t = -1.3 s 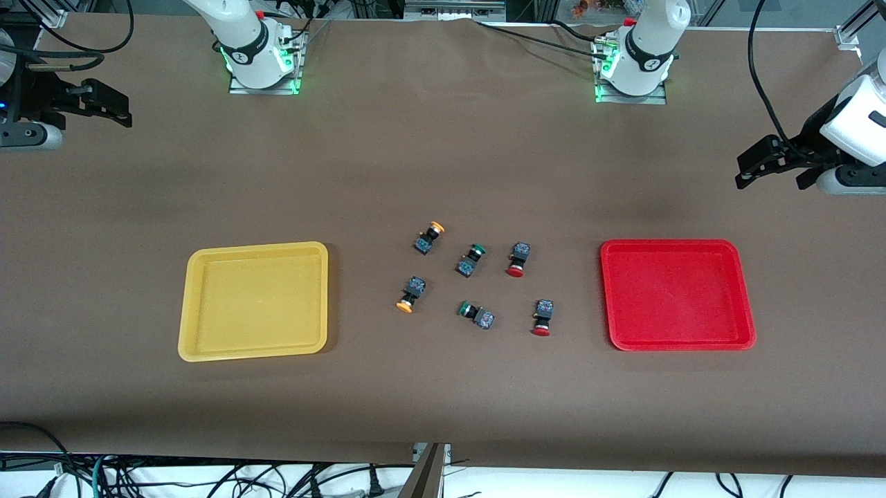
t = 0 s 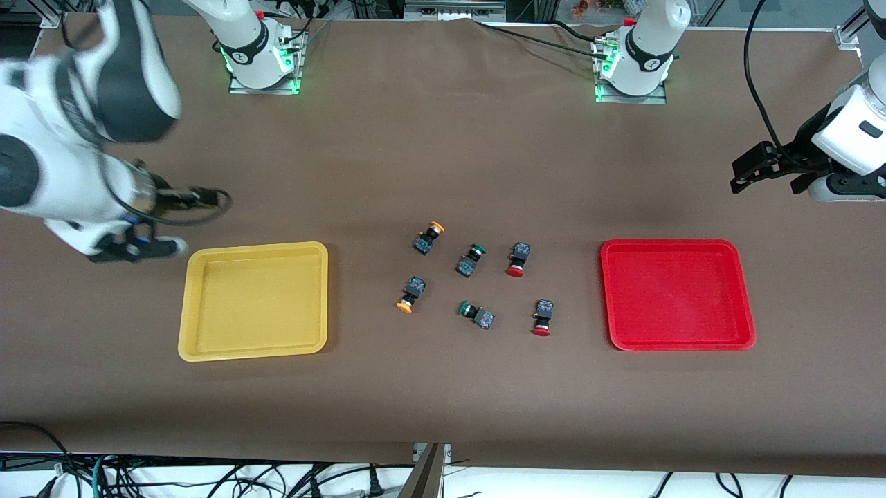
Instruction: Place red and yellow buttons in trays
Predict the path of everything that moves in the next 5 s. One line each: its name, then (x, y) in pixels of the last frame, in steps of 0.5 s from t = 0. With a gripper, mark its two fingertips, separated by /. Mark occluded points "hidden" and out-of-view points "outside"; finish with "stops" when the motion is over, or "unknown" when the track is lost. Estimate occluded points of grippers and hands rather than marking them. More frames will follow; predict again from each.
yellow push button: (428, 238) (428, 238) (428, 238) (428, 238) (428, 238) (368, 249) (285, 265) (228, 277) stops
red push button: (543, 317) (543, 317) (543, 317) (543, 317) (543, 317) (543, 317) (545, 316) (547, 315) hidden (648, 282) (648, 284)
robot's left gripper: (734, 188)/(789, 188) (733, 192)/(788, 192) (670, 219)/(718, 222) (575, 276)/(616, 286) (542, 283)/(581, 295) (527, 297)/(562, 309) (530, 308)/(548, 316) (569, 292)/(585, 298) (667, 269)/(681, 279) (642, 273)/(657, 285) (640, 263)/(670, 289)
robot's right gripper: (157, 206)/(208, 203) (294, 251)/(331, 266) (387, 252)/(417, 271) (405, 245)/(434, 263) (416, 244)/(433, 254) (356, 259)/(371, 265) (242, 278)/(258, 280) (212, 285)/(228, 286) (235, 282)/(272, 284) (342, 259)/(377, 275) (390, 271)/(421, 290)

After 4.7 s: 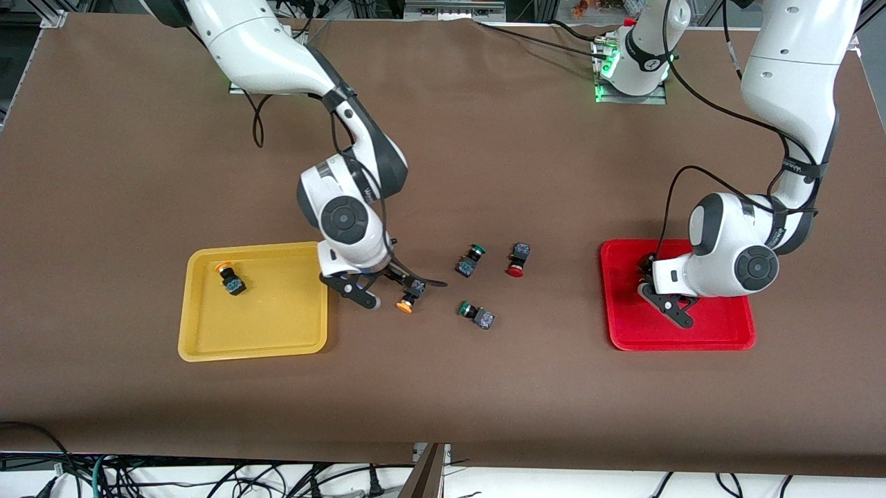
yellow push button: (411, 295) (411, 295) (409, 295) (354, 297) (298, 288) (273, 285) stops
red push button: (518, 259) (518, 259) (518, 259) hidden hidden hidden hidden hidden hidden (685, 290) (685, 290)
robot's left gripper: (641, 270)/(663, 289) (637, 252)/(672, 275) (559, 252)/(595, 267) (507, 249)/(542, 258) (508, 247)/(536, 255) (518, 253)/(533, 258) (622, 257)/(638, 265) (692, 273)/(705, 285) (697, 268)/(723, 294) (726, 221)/(770, 249) (759, 181)/(823, 198)
robot's right gripper: (368, 263)/(401, 282) (395, 276)/(424, 294) (402, 286)/(415, 293) (345, 288)/(360, 293) (286, 281)/(302, 282) (259, 277)/(280, 280) (218, 266)/(261, 268) (152, 222)/(203, 218) (81, 150)/(142, 148) (75, 116)/(136, 114) (84, 122)/(144, 120)

